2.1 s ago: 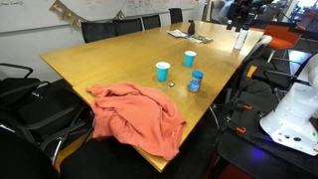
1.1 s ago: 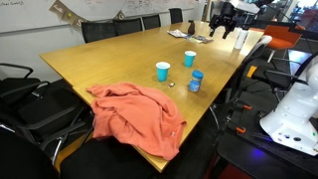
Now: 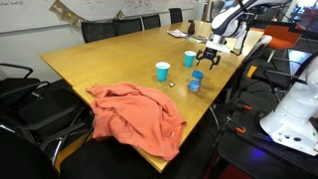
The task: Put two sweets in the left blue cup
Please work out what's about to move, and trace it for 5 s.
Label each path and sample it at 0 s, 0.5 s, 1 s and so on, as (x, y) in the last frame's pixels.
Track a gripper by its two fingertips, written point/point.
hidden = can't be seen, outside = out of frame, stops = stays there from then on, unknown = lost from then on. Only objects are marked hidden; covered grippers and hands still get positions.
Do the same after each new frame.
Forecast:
small wrapped sweet: hidden hidden hidden hidden hidden hidden hidden hidden hidden (185, 52) (174, 45)
gripper: (210, 70)/(198, 66) (205, 77)/(194, 72) (205, 80)/(194, 76) (205, 82)/(193, 77) (203, 83)/(192, 79) (201, 85)/(191, 82) (198, 85)/(194, 84) (196, 83)/(195, 83) (193, 72)/(192, 72) (184, 54)/(184, 53) (174, 47)/(173, 46)

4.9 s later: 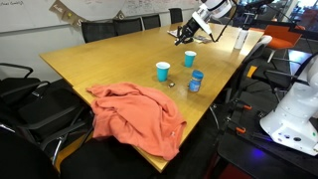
small wrapped sweet: (176, 43) (168, 52) (164, 60) hidden hidden hidden hidden hidden hidden hidden hidden
gripper: (176, 46)/(176, 45) (168, 55)/(167, 55) (164, 62)/(164, 62) (167, 64)/(161, 60) (185, 63)/(173, 60) (194, 65)/(182, 64) (194, 65)/(182, 65) (185, 66)/(174, 66) (183, 72)/(172, 74) (182, 78)/(172, 81) (181, 78)/(171, 82)

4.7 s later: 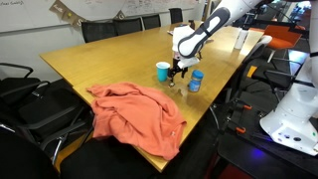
small wrapped sweet: (171, 85) (171, 85) (171, 85) (171, 83) (168, 75) (166, 65) (166, 54) (168, 60) (168, 63) hidden hidden
gripper: (182, 78)/(172, 81) (180, 78)/(171, 82) (178, 81)/(168, 85) (174, 84)/(170, 86) (173, 83)/(170, 84) (167, 64)/(165, 65) (168, 53)/(165, 53) (170, 62)/(168, 62) (168, 63)/(166, 63) (168, 62)/(161, 62) (180, 51)/(168, 52)

